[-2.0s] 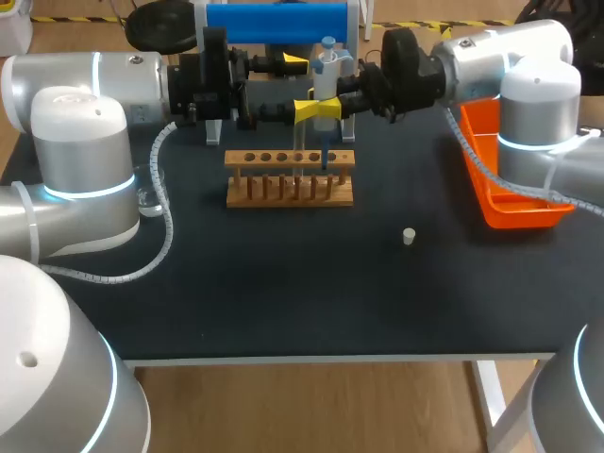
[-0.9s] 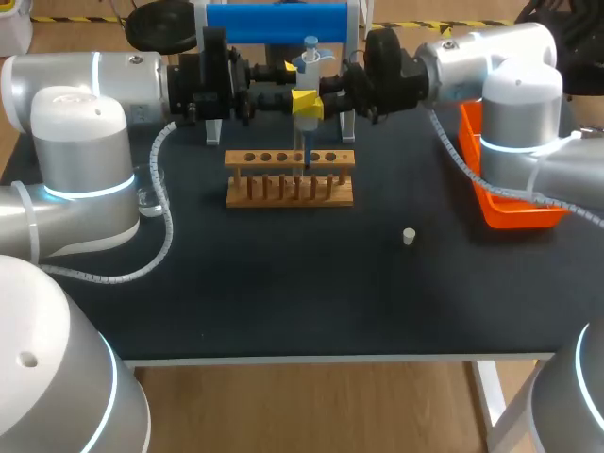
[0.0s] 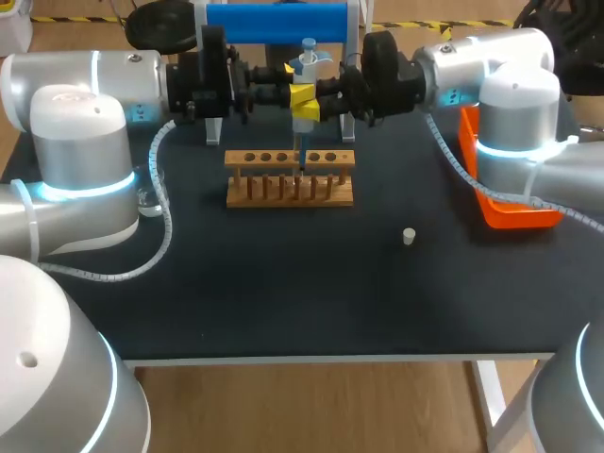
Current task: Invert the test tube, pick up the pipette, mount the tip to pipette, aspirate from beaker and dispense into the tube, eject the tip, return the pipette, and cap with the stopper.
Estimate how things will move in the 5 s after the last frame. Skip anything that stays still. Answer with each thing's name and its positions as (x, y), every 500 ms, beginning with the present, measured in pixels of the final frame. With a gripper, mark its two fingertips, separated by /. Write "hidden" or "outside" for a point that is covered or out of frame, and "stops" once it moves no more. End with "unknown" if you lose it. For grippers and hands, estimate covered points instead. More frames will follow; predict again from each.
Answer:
robot's right gripper: (288, 109)/(284, 99) (298, 117)/(288, 93) (350, 107)/(339, 75) (352, 70)/(352, 38) (333, 55)/(340, 24) (326, 50)/(337, 20) (326, 49)/(337, 19) (325, 49)/(337, 19) (325, 49)/(338, 18) (312, 52)/(327, 21) (307, 51)/(323, 22)

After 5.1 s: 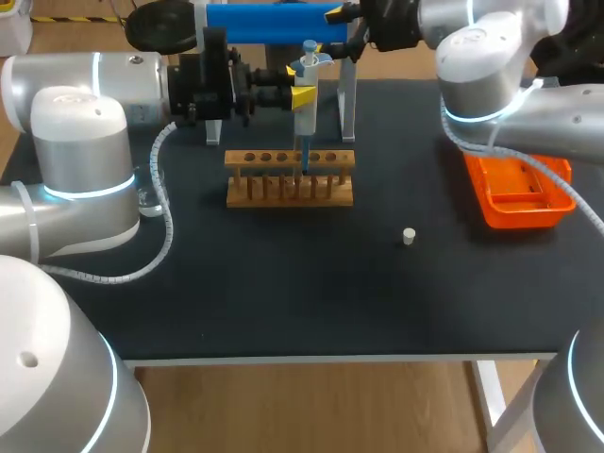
white and blue pipette: (306, 99) (306, 99) (274, 79) (236, 60) (223, 45) (227, 41) (227, 40) (226, 38) (225, 36) stops
robot's left gripper: (313, 79)/(315, 88) (313, 79)/(315, 88) (280, 59)/(285, 68) (238, 41)/(244, 48) (221, 22)/(229, 28) (226, 19)/(235, 25) (223, 19)/(233, 24) (219, 7)/(229, 11) (222, 7)/(233, 11) (221, 14)/(232, 17) (220, 16)/(232, 19)

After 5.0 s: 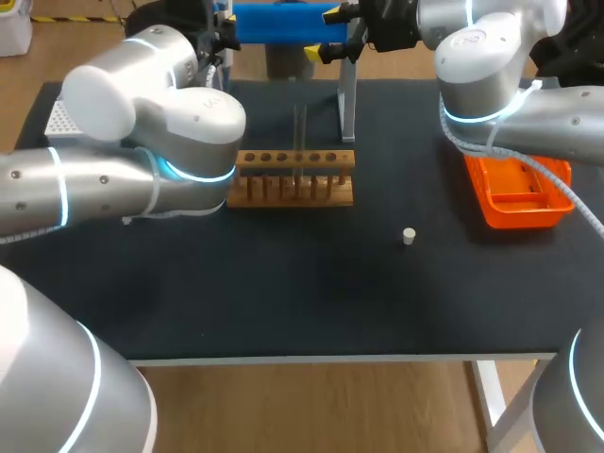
robot's left gripper: (220, 16)/(232, 19) (218, 18)/(230, 20) (220, 17)/(232, 19) (222, 20)/(234, 21) (224, 20)/(235, 21) (223, 20)/(235, 21) (222, 20)/(234, 21) (222, 24)/(234, 25) (222, 26)/(234, 27) (217, 26)/(238, 28) (206, 16)/(250, 19)

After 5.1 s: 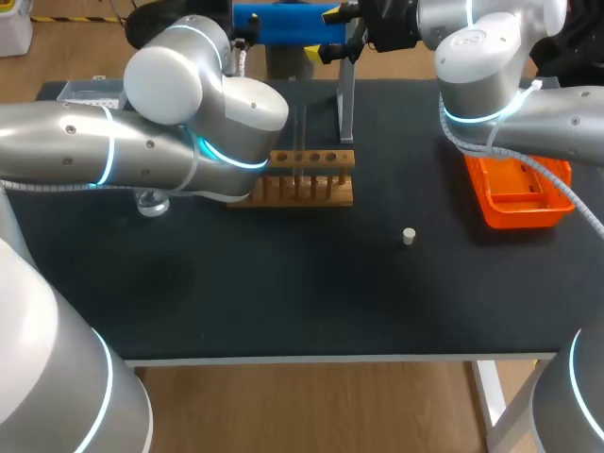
robot's left gripper: (206, 14)/(250, 16) outside outside outside/(263, 19) (240, 21)/(261, 52) (258, 43)/(265, 76) (265, 54)/(277, 87) (266, 55)/(279, 89) (286, 84)/(295, 120) (306, 103)/(313, 137) (312, 111)/(318, 143)

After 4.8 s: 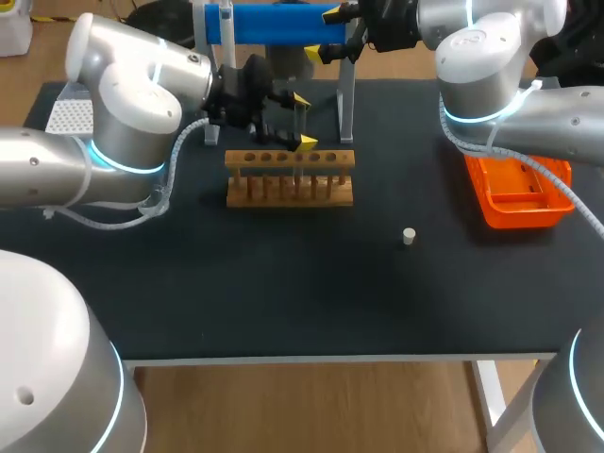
robot's right gripper: (304, 51)/(320, 22) (304, 51)/(320, 22) (304, 51)/(320, 22) (304, 51)/(320, 22) (304, 51)/(320, 22) (306, 54)/(322, 24) (347, 91)/(361, 58) (401, 143)/(417, 110) (427, 200)/(447, 169) (416, 234)/(436, 204) (407, 244)/(428, 215)

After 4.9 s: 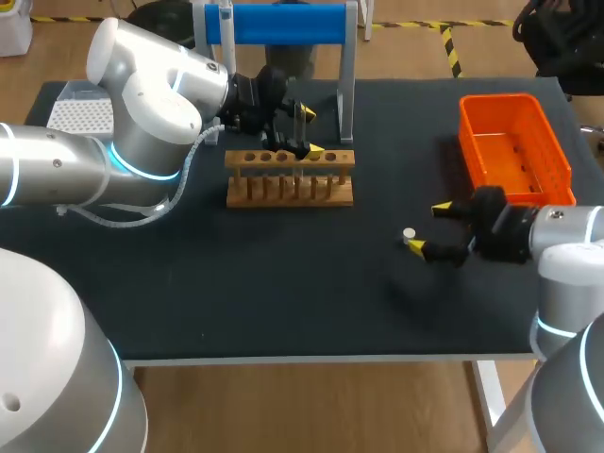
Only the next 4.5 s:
small white stopper: (409, 236) (409, 236) (409, 236) (409, 236) (409, 236) (409, 236) (409, 236) (406, 221) (399, 185) (392, 150)
robot's right gripper: (408, 243)/(429, 213) (404, 244)/(421, 221) (400, 243)/(417, 221) (397, 242)/(413, 223) (398, 240)/(411, 225) (398, 238)/(408, 227) (397, 239)/(407, 228) (401, 235)/(406, 230) (392, 210)/(397, 204) (386, 156)/(390, 149)

